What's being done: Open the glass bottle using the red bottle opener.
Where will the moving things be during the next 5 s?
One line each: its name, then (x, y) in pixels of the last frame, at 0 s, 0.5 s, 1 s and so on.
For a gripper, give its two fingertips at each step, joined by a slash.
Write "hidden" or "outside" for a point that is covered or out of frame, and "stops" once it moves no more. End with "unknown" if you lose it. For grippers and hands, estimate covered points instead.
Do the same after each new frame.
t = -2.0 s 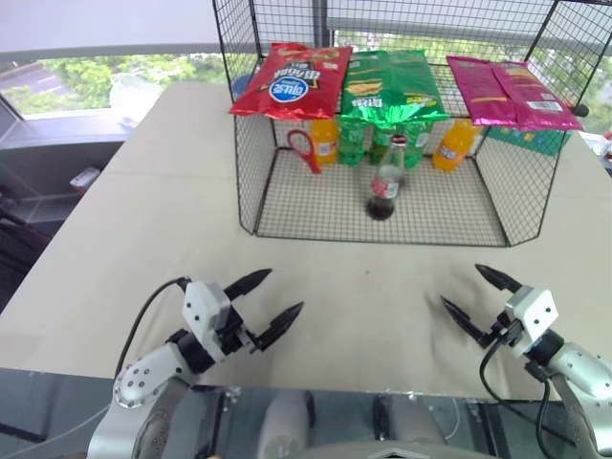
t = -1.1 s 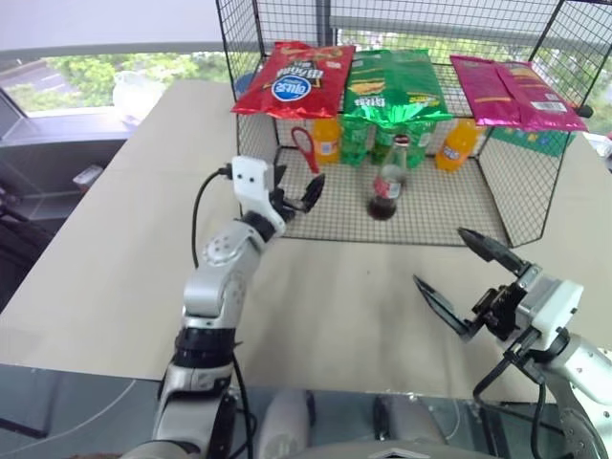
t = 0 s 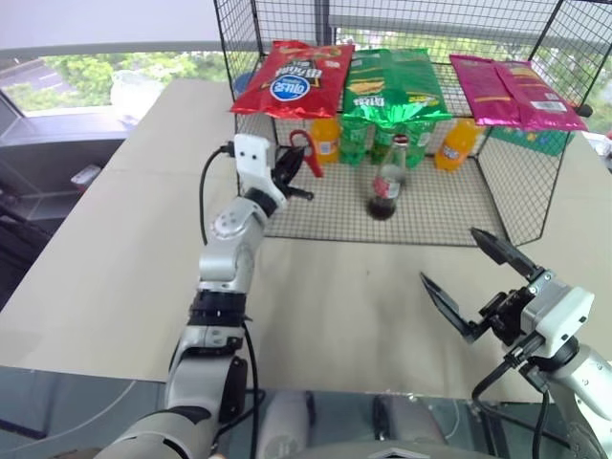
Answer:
red bottle opener: (306, 151) (304, 151) (307, 148) (322, 161) (331, 195) (354, 220) (380, 238) (422, 247) (434, 248) (438, 245) (435, 238)
glass cola bottle: (387, 182) (387, 182) (387, 182) (387, 181) (383, 180) (384, 180) (387, 180) (391, 179) (393, 177) (364, 211) (349, 243)
red bottle cap: (400, 140) (400, 140) (400, 140) (399, 139) (395, 138) (396, 138) (399, 138) (404, 137) (405, 131) (366, 164) (352, 204)
left gripper: (297, 147)/(305, 146) (287, 144)/(308, 149) (302, 143)/(308, 143) (316, 154)/(321, 156) (322, 186)/(327, 189) (340, 202)/(346, 214) (343, 204)/(352, 234) (362, 172)/(392, 198) (381, 157)/(409, 178) (361, 191)/(378, 219) (350, 209)/(365, 249)
right gripper: (471, 228)/(420, 272) (470, 229)/(419, 273) (471, 228)/(420, 270) (455, 225)/(410, 265) (390, 208)/(364, 245) (363, 232)/(349, 259) (370, 255)/(364, 266) (406, 260)/(402, 267) (417, 259)/(413, 265) (421, 256)/(415, 262) (420, 248)/(414, 254)

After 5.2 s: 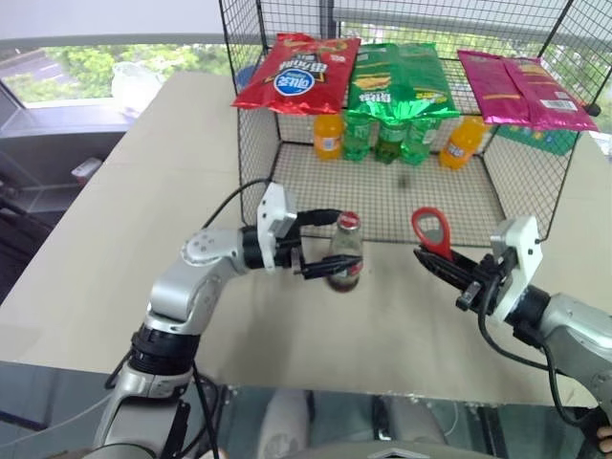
red bottle opener: (433, 235) (423, 228) (379, 217) (360, 224) (357, 228) (352, 229) (354, 225) (358, 220) (365, 215) (372, 210) (364, 217)
glass cola bottle: (345, 254) (343, 254) (343, 254) (343, 256) (340, 260) stops
left gripper: (348, 213)/(362, 259) (362, 211)/(371, 247) (364, 214)/(370, 237) (361, 218)/(368, 241) (357, 221)/(364, 244) (351, 223)/(359, 245) (353, 222)/(362, 244) (353, 222)/(362, 244) (350, 222)/(359, 244) (348, 222)/(356, 245) (345, 223)/(353, 246)
right gripper: (420, 245)/(413, 251) (415, 232)/(408, 239) (380, 210)/(374, 223) (364, 207)/(361, 227) (362, 208)/(357, 229) (356, 208)/(352, 229) (357, 202)/(354, 218) (361, 197)/(358, 211) (369, 194)/(365, 209) (377, 192)/(372, 208) (369, 198)/(364, 217)

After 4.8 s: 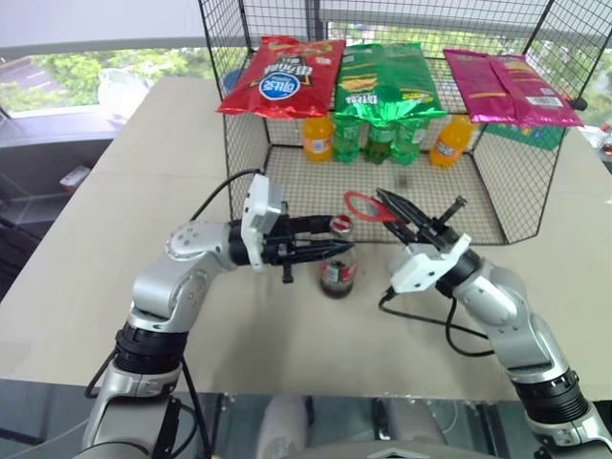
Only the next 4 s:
red bottle opener: (371, 208) (354, 230) (344, 232) (361, 139) (420, 258) (433, 267) (444, 272) stops
red bottle cap: (341, 223) (338, 226) (334, 229) hidden (288, 290) (309, 295) stops
left gripper: (346, 222)/(355, 245) (342, 225)/(350, 248) (336, 228)/(342, 251) (338, 226)/(349, 250) (338, 227)/(348, 251) (338, 230)/(350, 263) (304, 215)/(324, 253) (228, 212)/(263, 226) (191, 217)/(233, 225)
right gripper: (377, 188)/(372, 208) (357, 212)/(353, 232) (349, 209)/(345, 228) (366, 98)/(363, 117) (421, 260)/(413, 268) (440, 259)/(409, 276) (459, 247)/(421, 272) (486, 263)/(446, 290) (514, 289)/(472, 316)

